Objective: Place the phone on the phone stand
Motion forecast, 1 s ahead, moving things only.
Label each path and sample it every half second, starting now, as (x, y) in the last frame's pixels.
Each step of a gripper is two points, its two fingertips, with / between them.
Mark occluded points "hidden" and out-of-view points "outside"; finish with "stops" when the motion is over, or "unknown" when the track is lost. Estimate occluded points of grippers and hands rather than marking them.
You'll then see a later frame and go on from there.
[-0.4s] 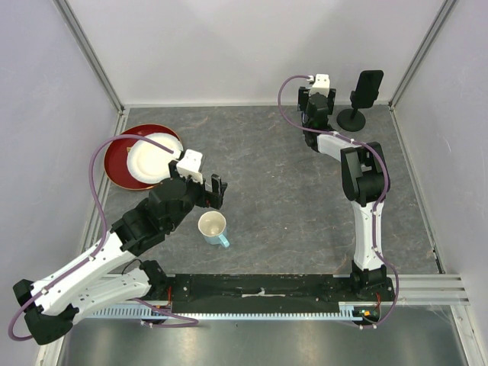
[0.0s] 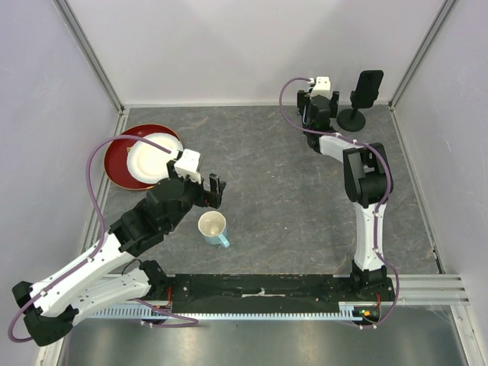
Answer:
robot's right gripper: (309, 100)/(331, 100) (310, 102)/(335, 102) (294, 177)/(320, 171)

